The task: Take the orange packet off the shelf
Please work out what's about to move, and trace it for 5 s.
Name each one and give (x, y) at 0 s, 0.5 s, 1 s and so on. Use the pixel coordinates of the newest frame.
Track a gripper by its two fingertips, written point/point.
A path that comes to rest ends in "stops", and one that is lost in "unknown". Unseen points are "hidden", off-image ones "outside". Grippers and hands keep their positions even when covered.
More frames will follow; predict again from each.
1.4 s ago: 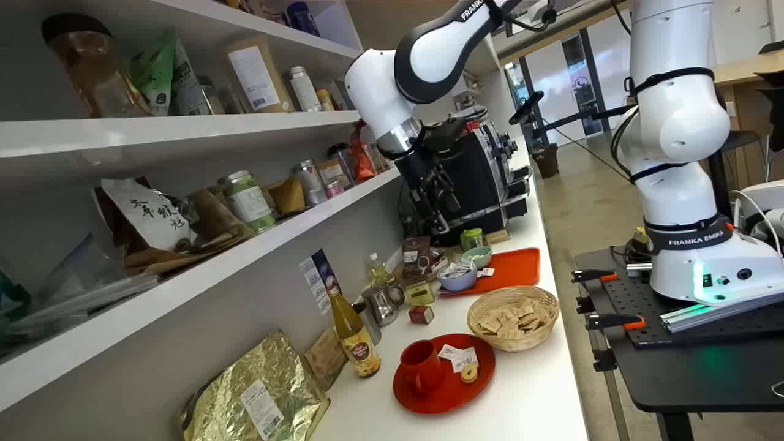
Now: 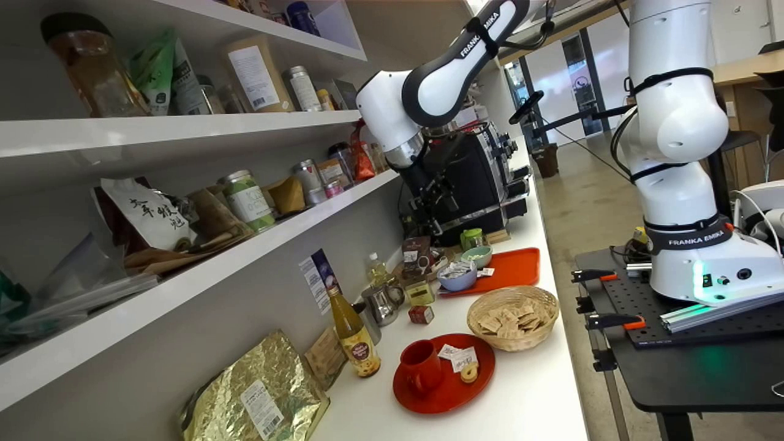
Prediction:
orange Tim Hortons packet: (360, 153) (360, 153) (360, 153) (360, 153) (360, 153) (360, 153) (360, 153) (358, 154) (358, 156) (362, 157) (376, 164)
gripper: (453, 211)/(439, 233) (439, 193)/(420, 212) (417, 166)/(398, 185) (404, 143)/(384, 159) (403, 137)/(383, 151) (390, 147)/(371, 159) (372, 153)/(354, 164) (362, 153)/(347, 162) (357, 158)/(353, 160) (361, 158)/(360, 158) (380, 151)/(380, 151)

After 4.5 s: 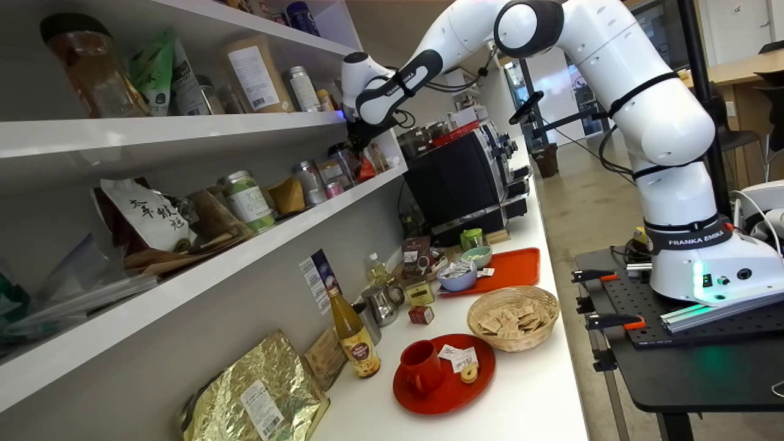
orange Tim Hortons packet: (361, 157) (376, 162) (386, 196) (378, 252) (371, 300) (381, 341) (382, 376) (364, 408) (356, 424) stops
gripper: (360, 158)/(359, 158) (379, 151)/(379, 151) (388, 176)/(388, 176) (379, 251)/(378, 252) (376, 301)/(376, 301) (398, 334)/(399, 335) (405, 378)/(406, 378) (387, 415)/(388, 416) (372, 432)/(372, 433) (372, 438)/(372, 439) (372, 438)/outside

